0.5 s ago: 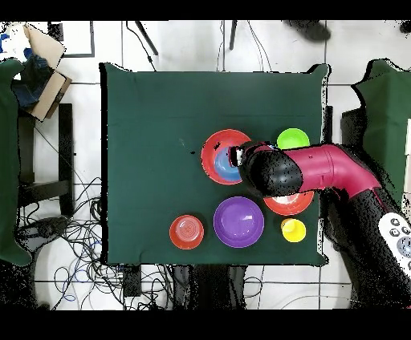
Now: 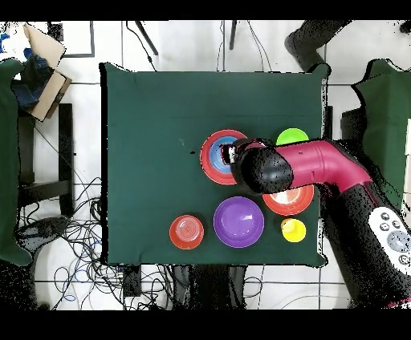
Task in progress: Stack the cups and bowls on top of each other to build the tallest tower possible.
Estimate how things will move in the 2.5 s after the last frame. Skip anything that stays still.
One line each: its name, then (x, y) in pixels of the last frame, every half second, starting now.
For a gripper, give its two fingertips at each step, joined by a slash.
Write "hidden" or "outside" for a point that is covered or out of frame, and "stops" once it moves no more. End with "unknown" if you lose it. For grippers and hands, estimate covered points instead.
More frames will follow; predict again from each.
gripper: (233, 144)/(247, 142) (220, 141)/(234, 138) (215, 129)/(230, 126) (216, 116)/(232, 113) (230, 103)/(246, 100) (240, 93)/(256, 89)

